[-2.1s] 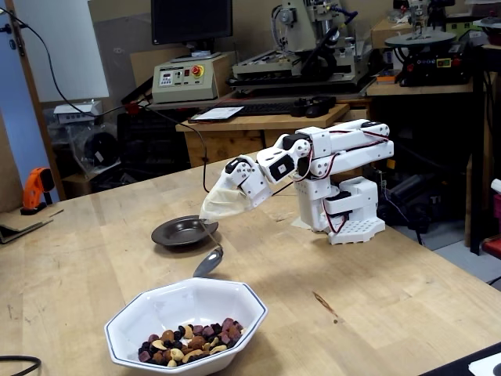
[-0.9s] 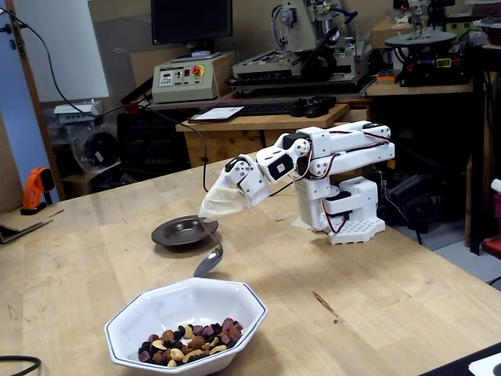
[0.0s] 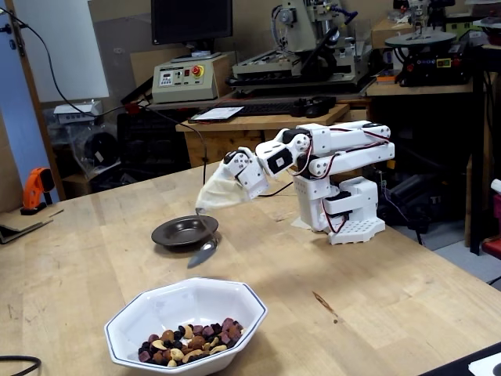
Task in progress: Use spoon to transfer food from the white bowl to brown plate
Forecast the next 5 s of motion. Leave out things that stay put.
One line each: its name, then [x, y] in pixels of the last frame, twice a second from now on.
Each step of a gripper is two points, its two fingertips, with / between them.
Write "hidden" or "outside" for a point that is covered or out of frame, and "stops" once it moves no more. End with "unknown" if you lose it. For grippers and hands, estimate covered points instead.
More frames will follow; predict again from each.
metal spoon: [205, 246] [209, 250] [186, 205] [189, 224] [157, 215] [140, 210] [139, 212] [139, 212] [140, 214] [145, 220] [169, 234]
white taped gripper: [196, 207]/[200, 211] [197, 211]/[200, 215] [183, 165]/[185, 170] [179, 185]/[182, 190] [149, 173]/[152, 178] [133, 167]/[136, 173] [132, 171]/[135, 176] [132, 171]/[135, 176] [132, 172]/[136, 177] [137, 176]/[140, 182] [162, 187]/[165, 193]

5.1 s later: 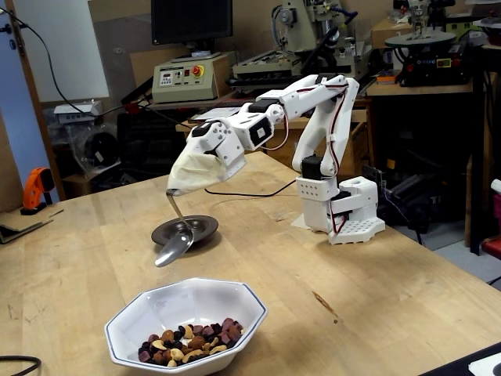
metal spoon: [175, 237] [197, 244] [203, 245] [203, 245] [197, 244] [186, 247] [167, 244] [166, 268] [174, 295] [169, 305] [168, 307]
white taped gripper: [168, 190]/[171, 195] [189, 193]/[192, 199] [195, 194]/[198, 200] [195, 194]/[198, 200] [194, 194]/[197, 200] [192, 201]/[195, 205] [182, 199]/[185, 204] [180, 226]/[183, 231] [184, 257]/[188, 261] [182, 266]/[186, 270] [184, 269]/[188, 273]

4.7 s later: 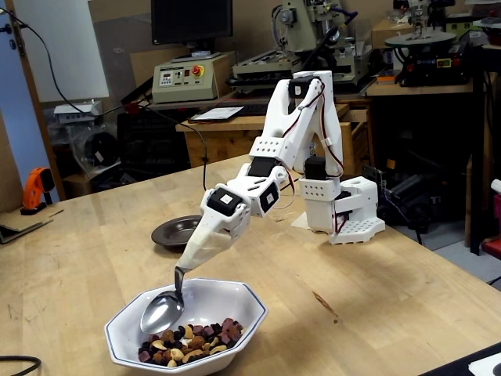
metal spoon: [164, 307] [170, 308] [183, 302] [197, 294] [197, 299] [198, 303] [196, 307] [191, 308] [186, 309] [183, 312] [182, 315]
white taped gripper: [179, 266]/[182, 271] [187, 271]/[191, 275] [203, 267]/[207, 271] [218, 259]/[222, 263] [219, 263]/[223, 267] [219, 267]/[223, 271] [217, 270]/[221, 274] [211, 273]/[215, 277] [205, 275]/[209, 279] [204, 280]/[208, 283] [205, 284]/[209, 288]

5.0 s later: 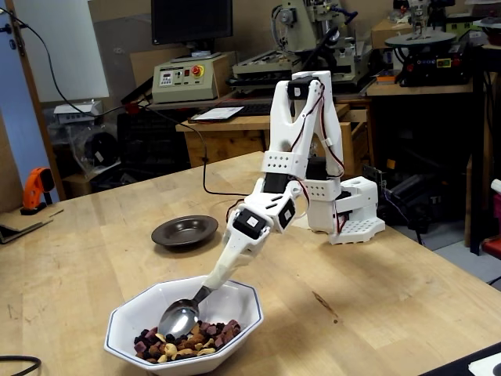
metal spoon: [182, 315] [200, 320] [211, 321] [212, 313] [202, 303] [189, 287] [154, 248] [114, 216] [102, 190] [110, 174] [128, 177]
small portion of nuts and raisins: [193, 342] [195, 341] [201, 338] [204, 330] [194, 320] [180, 303] [141, 261] [99, 226] [91, 197] [102, 179] [121, 181]
white taped gripper: [205, 284]/[209, 288] [213, 283]/[216, 287] [213, 280]/[216, 286] [211, 269]/[215, 275] [201, 253]/[204, 259] [191, 234]/[195, 240] [161, 198]/[164, 204] [125, 173]/[128, 179] [113, 153]/[114, 159] [120, 139]/[121, 145] [133, 143]/[134, 149]

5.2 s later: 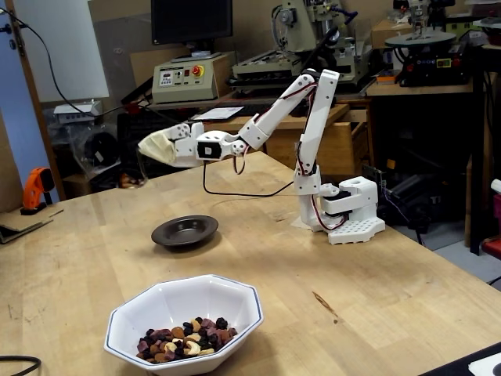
metal spoon: [135, 178] [148, 172] [158, 173] [167, 170] [175, 162] [182, 166] [188, 177] [188, 182] [186, 180] [173, 179] [153, 177]
small portion of nuts and raisins: [128, 182] [142, 177] [152, 179] [160, 176] [169, 168] [177, 172] [182, 200] [185, 222] [187, 230] [187, 234] [187, 234]
white taped gripper: [138, 145]/[139, 150] [153, 140]/[154, 145] [162, 140]/[164, 146] [169, 138]/[171, 144] [176, 131]/[178, 136] [181, 137]/[182, 142] [183, 152]/[185, 156] [183, 160]/[185, 164] [182, 161]/[185, 164] [171, 155]/[173, 159] [152, 146]/[154, 151]

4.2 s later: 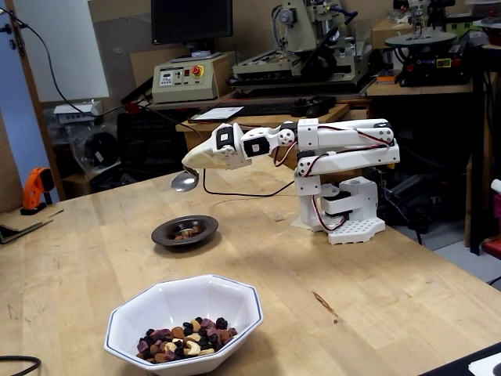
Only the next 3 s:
metal spoon: [186, 180] [165, 178] [145, 176] [125, 174] [112, 185] [103, 194] [111, 192]
white taped gripper: [182, 161]/[185, 164] [164, 151]/[166, 156] [145, 142]/[147, 148] [126, 133]/[128, 139] [117, 142]/[118, 148] [112, 148]/[114, 155] [121, 146]/[123, 153]

